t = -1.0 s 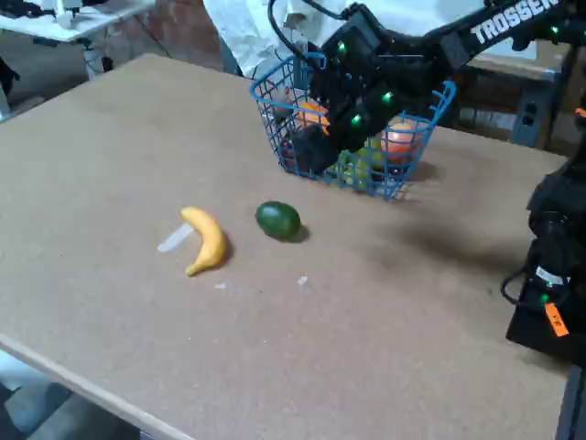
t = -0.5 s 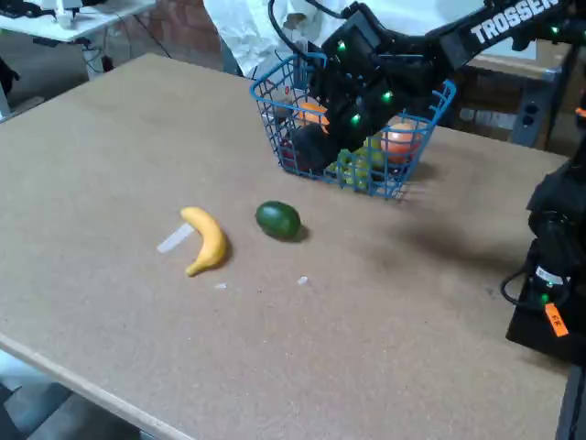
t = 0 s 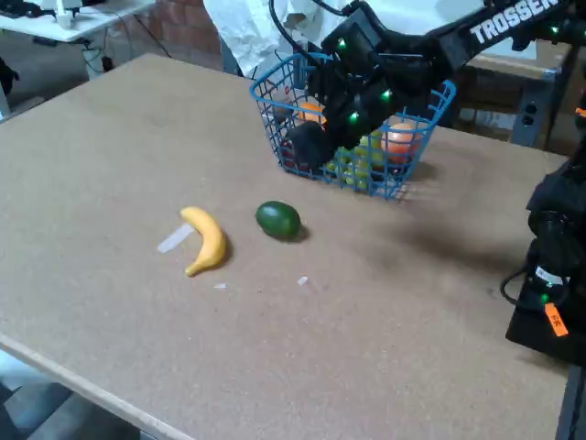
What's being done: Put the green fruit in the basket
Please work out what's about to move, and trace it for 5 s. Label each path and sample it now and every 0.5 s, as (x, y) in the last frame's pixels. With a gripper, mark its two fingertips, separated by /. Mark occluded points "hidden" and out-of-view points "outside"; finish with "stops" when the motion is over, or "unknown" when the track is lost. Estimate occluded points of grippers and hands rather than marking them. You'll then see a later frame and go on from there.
dark green avocado: (278, 220) (278, 220) (278, 220) (278, 220) (278, 220) (279, 219) (277, 215) (272, 209) hidden hidden hidden
black robot gripper: (309, 170)/(293, 140) (295, 176)/(283, 146) (269, 188)/(259, 156) (266, 207)/(259, 175) (263, 227)/(259, 194) (264, 235)/(264, 204) (262, 231)/(265, 203) (253, 194)/(253, 165) (260, 137)/(263, 112) (295, 114)/(313, 99) (331, 91)/(362, 87)

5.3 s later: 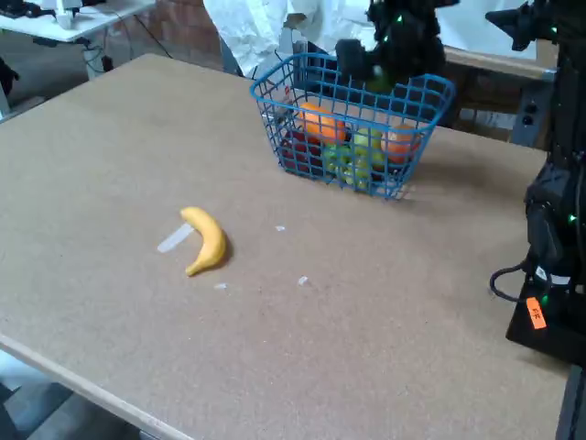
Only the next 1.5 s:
dark green avocado: (376, 76) (367, 116) (363, 140) (369, 142)
black robot gripper: (353, 77)/(392, 79) (343, 81)/(399, 82) (338, 83)/(403, 84) outside

